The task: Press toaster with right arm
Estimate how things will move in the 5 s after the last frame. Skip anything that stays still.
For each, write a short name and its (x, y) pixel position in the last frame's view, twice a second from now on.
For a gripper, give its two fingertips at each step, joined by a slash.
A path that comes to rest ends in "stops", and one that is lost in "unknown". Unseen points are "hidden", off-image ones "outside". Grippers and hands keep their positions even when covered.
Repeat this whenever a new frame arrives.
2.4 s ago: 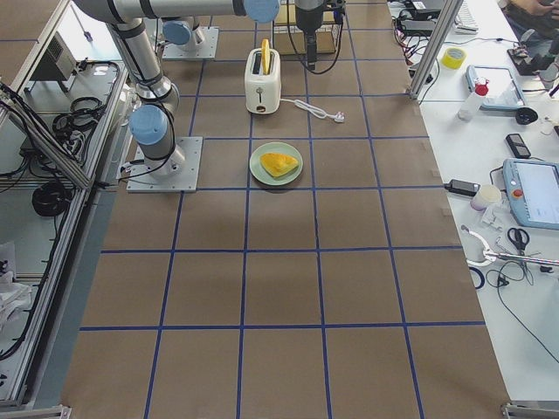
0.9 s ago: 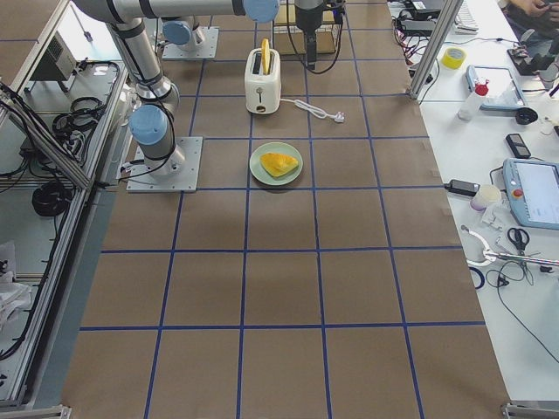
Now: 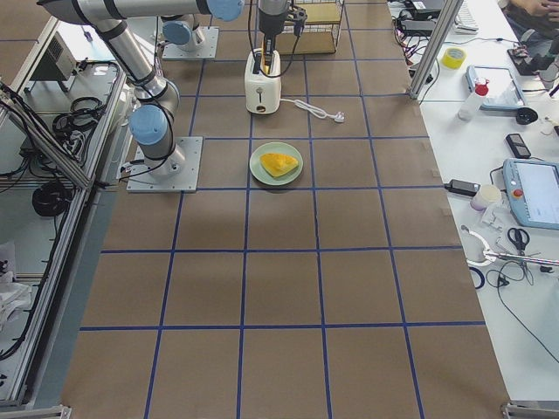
robot's right gripper: (268, 64)/(268, 65) (268, 82)/(268, 82) (268, 94)/(268, 95) (263, 92)/(263, 92) (262, 91)/(262, 91) (262, 88)/(262, 88) (261, 88)/(261, 88) (259, 91)/(259, 91) (259, 94)/(259, 94) (259, 99)/(259, 99) (258, 103)/(258, 103)

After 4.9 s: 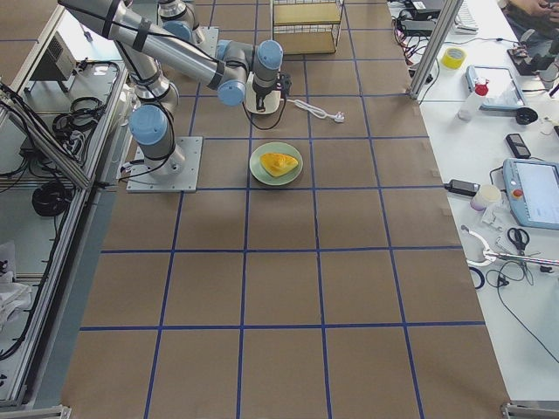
robot's right gripper: (258, 102)/(258, 102) (257, 112)/(257, 112) (259, 120)/(259, 120) (273, 105)/(273, 105) (289, 79)/(288, 89) (301, 58)/(303, 75) (305, 49)/(309, 67) (308, 49)/(312, 66) stops

